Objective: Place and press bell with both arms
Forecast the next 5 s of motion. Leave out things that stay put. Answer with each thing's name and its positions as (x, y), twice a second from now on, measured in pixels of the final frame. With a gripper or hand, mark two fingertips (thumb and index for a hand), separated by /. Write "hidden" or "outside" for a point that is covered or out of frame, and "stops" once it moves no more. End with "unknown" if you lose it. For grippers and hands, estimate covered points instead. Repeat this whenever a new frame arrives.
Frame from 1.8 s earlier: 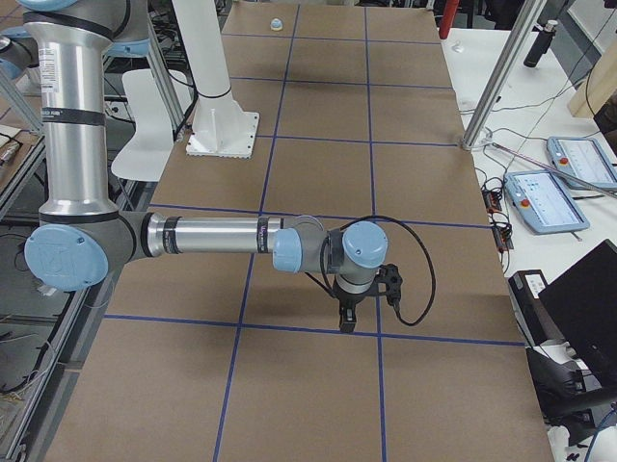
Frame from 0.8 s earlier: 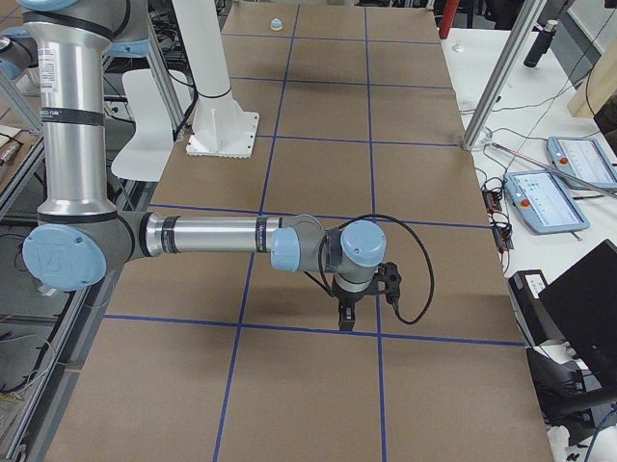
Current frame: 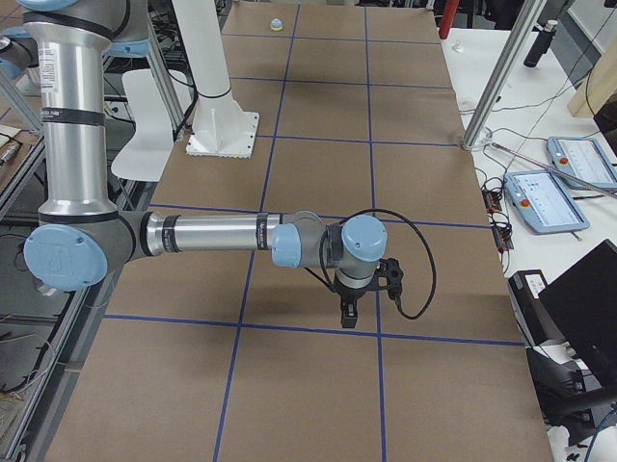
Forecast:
human hand: outside outside outside (604, 28)/(597, 26) (598, 31)/(591, 27) (592, 33)/(584, 28) stops
robot's left gripper: outside outside outside/(333, 6) (301, 2)/(314, 13) (286, 8)/(301, 14) (275, 23)/(290, 26) (270, 26)/(285, 28) stops
robot's right gripper: (343, 289)/(345, 322) (346, 278)/(349, 311) (346, 277)/(348, 309) (339, 283)/(339, 316) (338, 284)/(338, 317) (342, 279)/(343, 312) (344, 276)/(345, 309) (345, 275)/(346, 308) (346, 272)/(348, 305) stops

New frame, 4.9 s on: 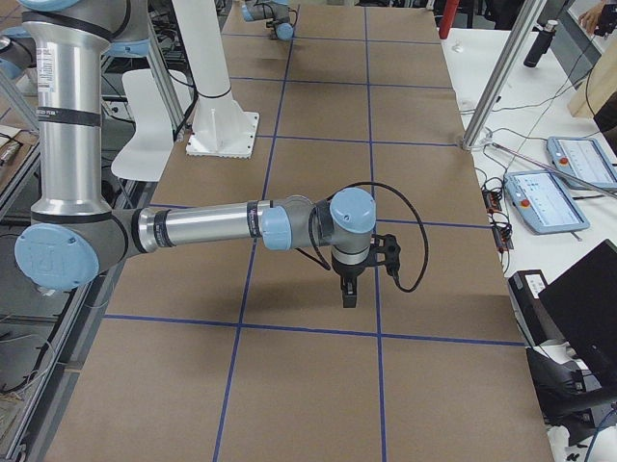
small blue and white bell: hidden hidden hidden hidden hidden hidden (389, 34) (394, 67) (397, 99) (390, 120) (375, 133)
human hand: (587, 33)/(579, 27) (595, 30)/(588, 24) (602, 27)/(596, 20) (606, 25)/(601, 18) outside outside outside outside outside outside outside
robot's left gripper: (268, 24)/(282, 26) (268, 25)/(279, 26) (266, 9)/(277, 11) (272, 4)/(282, 9) (315, 13)/(324, 19) (349, 17)/(358, 24) (378, 30)/(387, 36) (393, 60)/(398, 67) (396, 98)/(396, 106) (395, 120)/(389, 128) (380, 135)/(371, 143)

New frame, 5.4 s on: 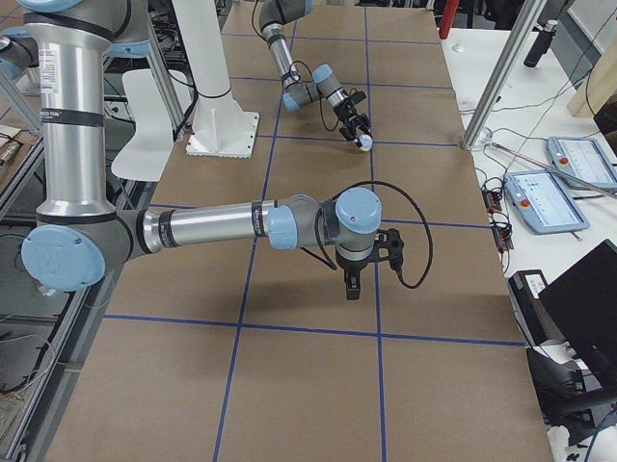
small blue and white bell: (364, 142) (359, 140) (355, 139) (351, 142) (349, 145) stops
robot's left gripper: (370, 141)/(361, 148) (363, 136)/(353, 142) (360, 138)/(350, 144) (356, 141)/(347, 147) (355, 142)/(345, 148) (356, 140)/(343, 147) (370, 126)/(357, 133) (386, 85)/(377, 92) (388, 49)/(379, 56) (381, 29)/(373, 37) (379, 23)/(372, 32)
robot's right gripper: (349, 260)/(351, 292) (348, 261)/(351, 293) (349, 261)/(351, 294) (349, 261)/(351, 294) (349, 261)/(351, 294) (349, 261)/(351, 294) (355, 254)/(359, 286) (369, 226)/(372, 255) (377, 182)/(378, 208) (368, 154)/(366, 175) (352, 137)/(348, 155)

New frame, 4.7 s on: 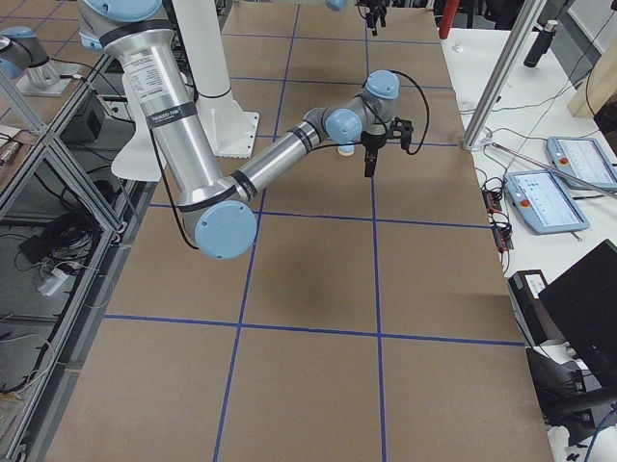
robot's left gripper: (380, 26)/(373, 35) (379, 22)/(372, 32) (378, 22)/(372, 32) (378, 22)/(372, 33) (378, 22)/(372, 33) (378, 22)/(373, 33) (379, 22)/(373, 32) (379, 22)/(373, 32) (378, 22)/(372, 32) (377, 18)/(371, 28) outside/(368, 8)
robot's right gripper: (362, 146)/(360, 167) (352, 136)/(348, 152) (354, 134)/(353, 135) (352, 138)/(352, 138) (351, 142)/(351, 142) (347, 144)/(347, 144) (348, 144)/(348, 144) (359, 125)/(359, 125) (367, 122)/(365, 128) (370, 154)/(373, 173) (363, 218)/(375, 241)

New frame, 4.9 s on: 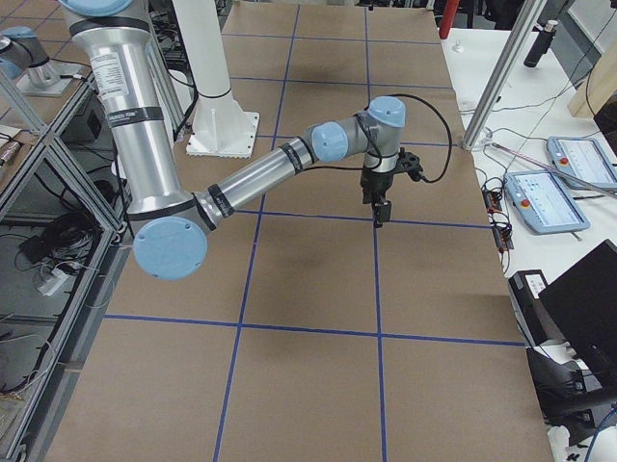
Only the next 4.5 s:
robot's left gripper: outside/(368, 10) outside outside/(352, 0) outside outside stops
robot's right gripper: (365, 211)/(376, 233) (346, 266)/(357, 294) (332, 294)/(339, 325) (322, 301)/(327, 334) (330, 297)/(334, 329) stops

